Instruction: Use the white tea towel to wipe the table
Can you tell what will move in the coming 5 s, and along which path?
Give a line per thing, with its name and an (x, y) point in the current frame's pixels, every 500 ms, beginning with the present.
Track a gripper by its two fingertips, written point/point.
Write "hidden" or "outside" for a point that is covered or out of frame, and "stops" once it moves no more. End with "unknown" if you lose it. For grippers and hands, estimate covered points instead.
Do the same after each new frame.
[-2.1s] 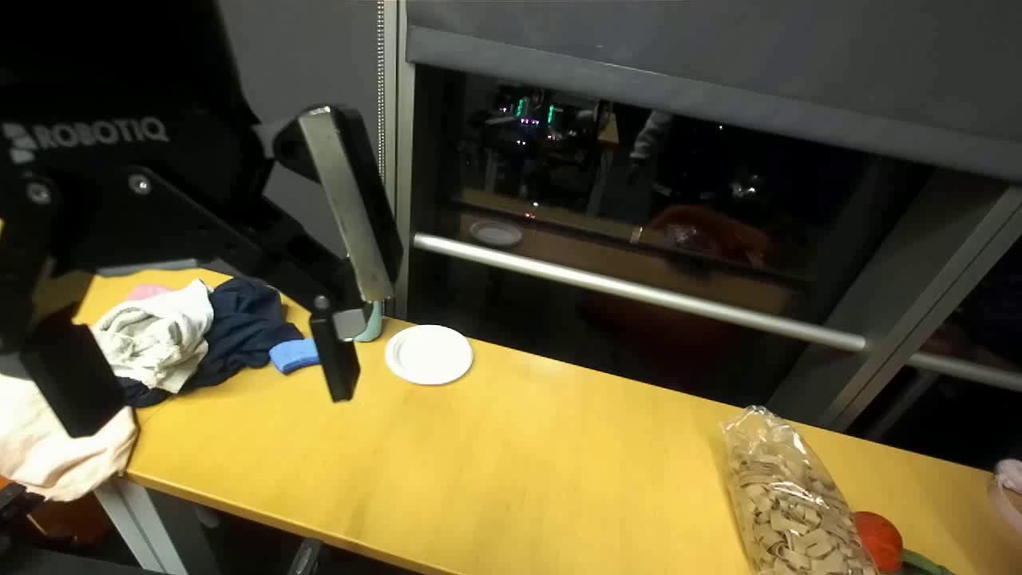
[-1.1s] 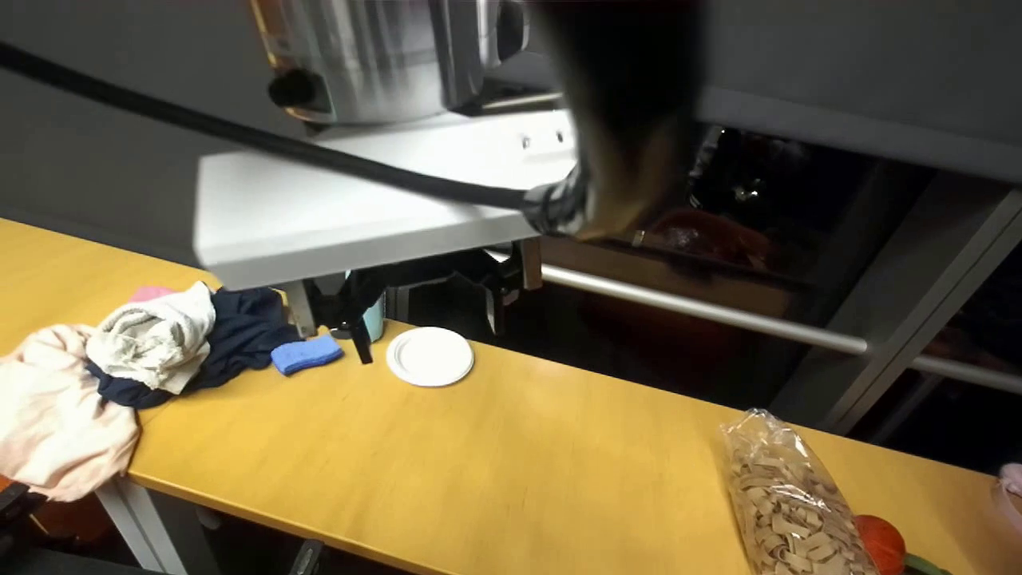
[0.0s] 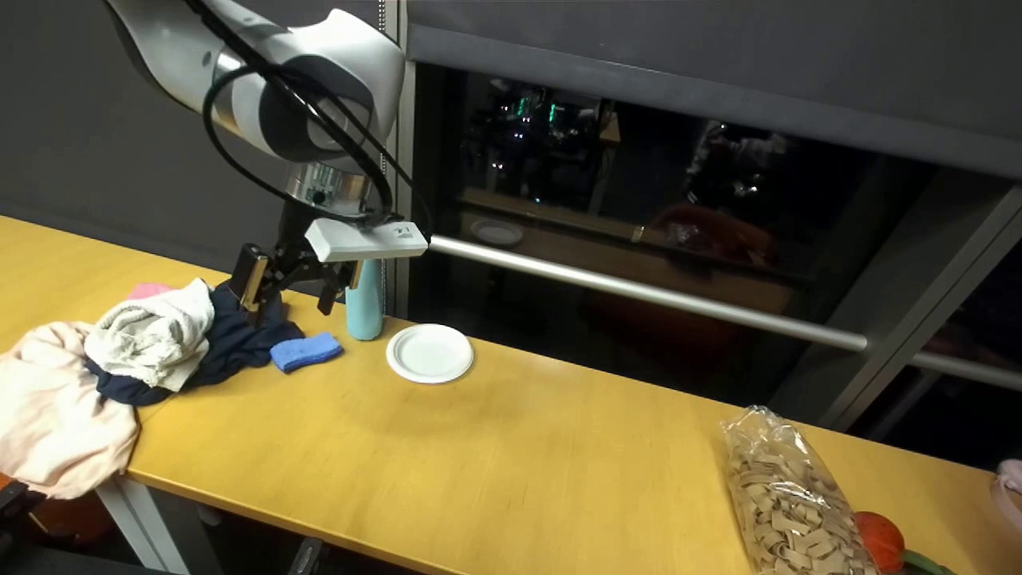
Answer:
white tea towel: (153, 337) (153, 337) (153, 337) (154, 337) (154, 337) (160, 334) (185, 320) (260, 311) (314, 344) (335, 386) (335, 406)
gripper: (322, 314)/(259, 327) (303, 320)/(259, 343) (243, 290)/(204, 314) (194, 306)/(154, 329) (184, 320)/(163, 334) (195, 306)/(193, 307) (233, 262)/(230, 263) (299, 223)/(296, 224) (350, 267)/(347, 267) (386, 344)/(383, 345) (385, 376)/(382, 377)

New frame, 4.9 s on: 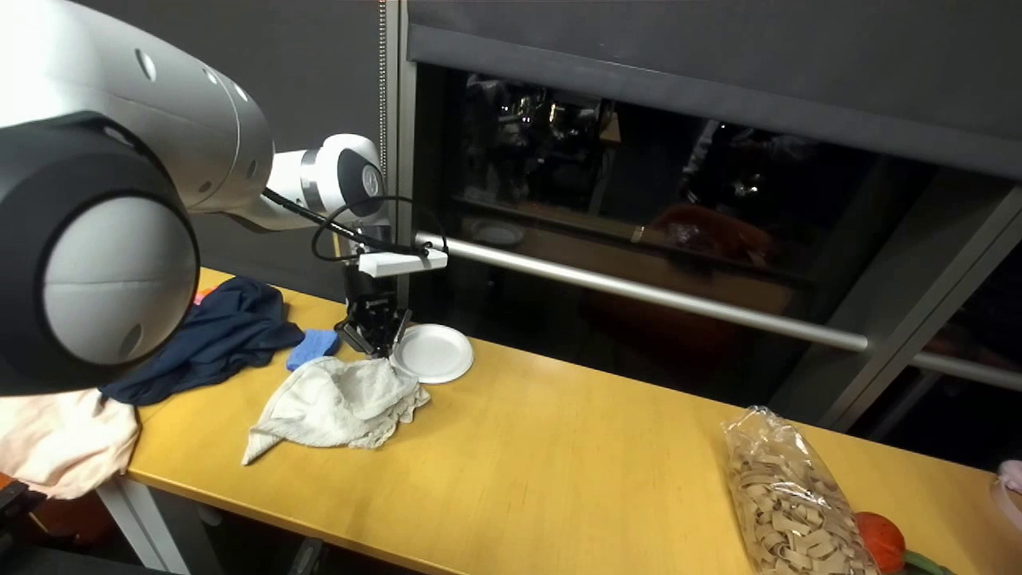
gripper: (386, 374)/(384, 375) (387, 356)/(366, 364) (389, 356)/(364, 365) (374, 283)/(328, 297) (332, 284)/(275, 299) (331, 280)/(275, 310) (306, 330)/(245, 364) (310, 326)/(253, 366) (346, 355)/(295, 405) (403, 380)/(353, 424) (383, 369)/(336, 407)

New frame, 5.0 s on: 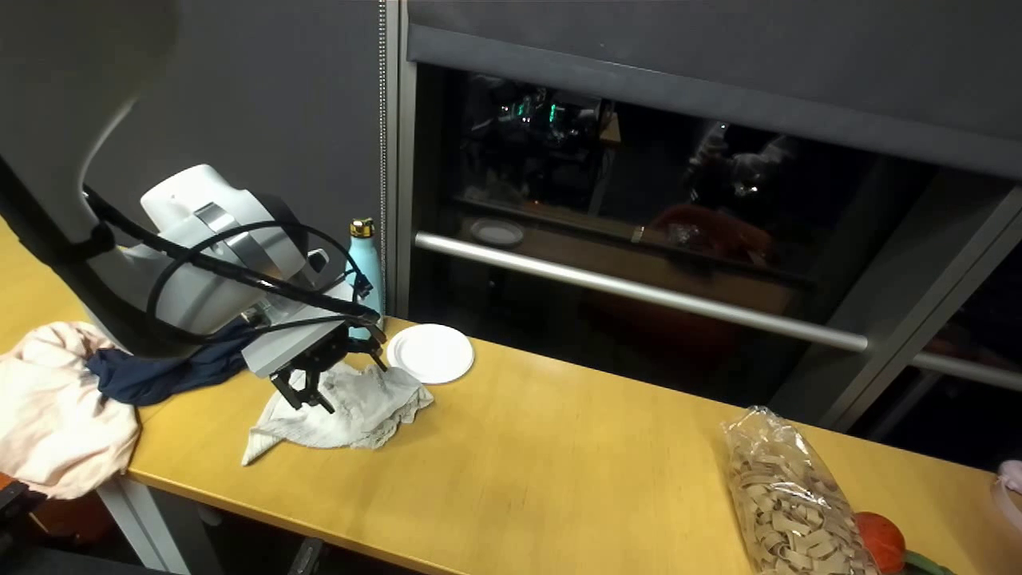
white tea towel: (335, 406) (336, 407) (340, 422) (349, 454) (396, 503) (447, 510) (423, 446) (345, 404) (331, 428) (354, 478) (377, 528)
small blue cloth: hidden hidden hidden hidden (313, 348) (313, 348) hidden hidden hidden hidden (287, 372)
white plate: (430, 355) (430, 355) (430, 355) (430, 355) (430, 355) (430, 355) (428, 344) (425, 330) stops
gripper: (383, 369)/(336, 407) (379, 398)/(359, 414) (370, 424)/(367, 427) (378, 454)/(375, 456) (439, 536)/(435, 539) (493, 547)/(489, 548) (454, 461)/(451, 462) (351, 414)/(347, 414) (289, 425)/(284, 426) (311, 480)/(306, 480) (410, 562)/(405, 561)

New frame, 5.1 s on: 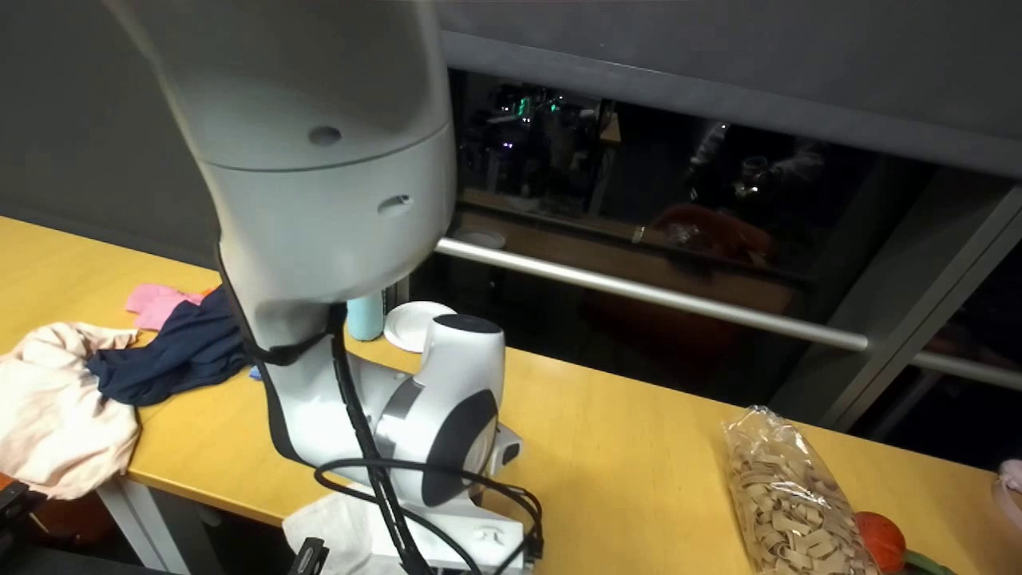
white tea towel: (383, 541) (480, 565) (517, 525) (556, 516) (572, 500) (565, 498) stops
gripper: outside outside (537, 466)/(533, 466) (602, 443)/(598, 443) (622, 412)/(618, 411) (594, 400)/(589, 399) (621, 412)/(587, 408) (618, 370)/(563, 366) (616, 376)/(561, 371) (622, 331)/(570, 327) (574, 281)/(527, 273)

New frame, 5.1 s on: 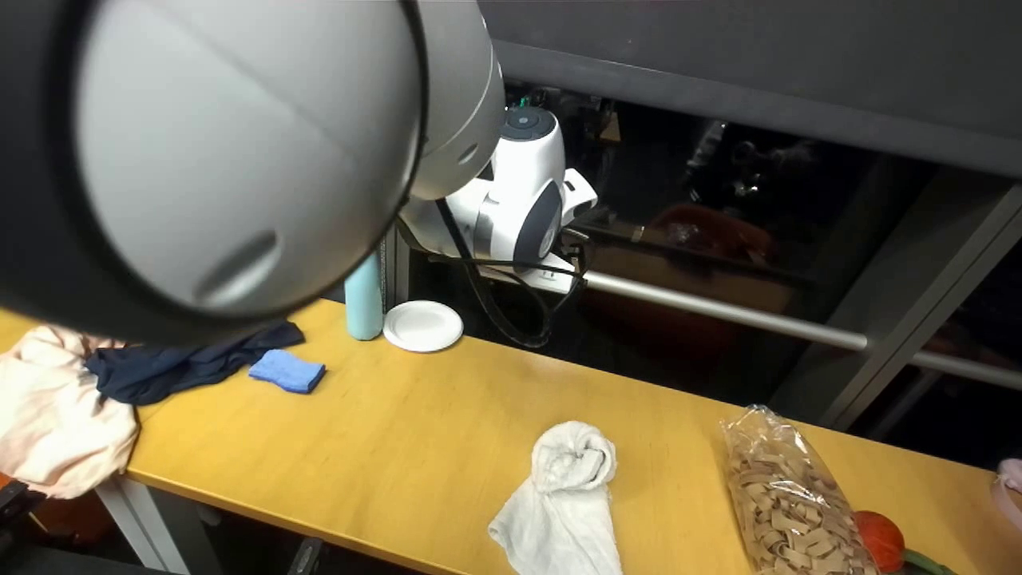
gripper: (563, 280)/(517, 271) (515, 301)/(471, 293) (488, 292)/(444, 286) (473, 300)/(434, 300) (452, 306)/(438, 308) (436, 313)/(436, 313) (429, 323)/(428, 323) (426, 329)/(425, 329) (426, 337)/(426, 337) (429, 343)/(429, 343) (429, 353)/(429, 353)

